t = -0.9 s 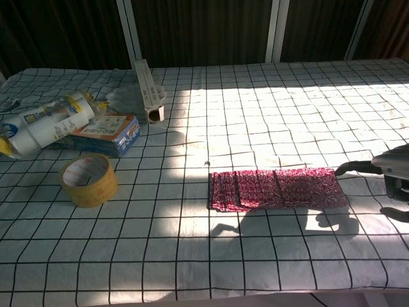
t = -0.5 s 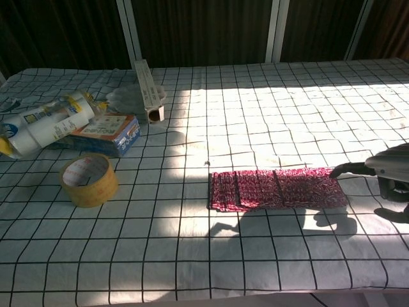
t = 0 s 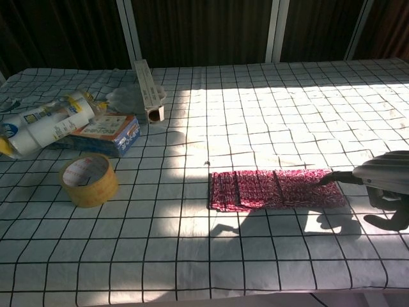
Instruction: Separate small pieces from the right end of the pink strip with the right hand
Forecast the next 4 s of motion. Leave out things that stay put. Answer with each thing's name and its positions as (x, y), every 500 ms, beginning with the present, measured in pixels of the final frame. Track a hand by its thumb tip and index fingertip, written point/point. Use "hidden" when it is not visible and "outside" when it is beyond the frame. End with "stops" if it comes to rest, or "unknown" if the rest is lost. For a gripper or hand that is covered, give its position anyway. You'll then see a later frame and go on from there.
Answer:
pink patterned card: (325, 188) (352, 182) (387, 178) stops
pink patterned card: (322, 188) (325, 187) (329, 186) (329, 186) (333, 188) (350, 199) (371, 213) (387, 224) (387, 224)
right robot hand: (364, 217)/(318, 184) (395, 211)/(350, 178) (408, 203)/(387, 169) (401, 194)/(358, 160) (373, 212)/(330, 182) (395, 228)/(345, 195) (408, 243)/(367, 207) (408, 251)/(385, 215) outside

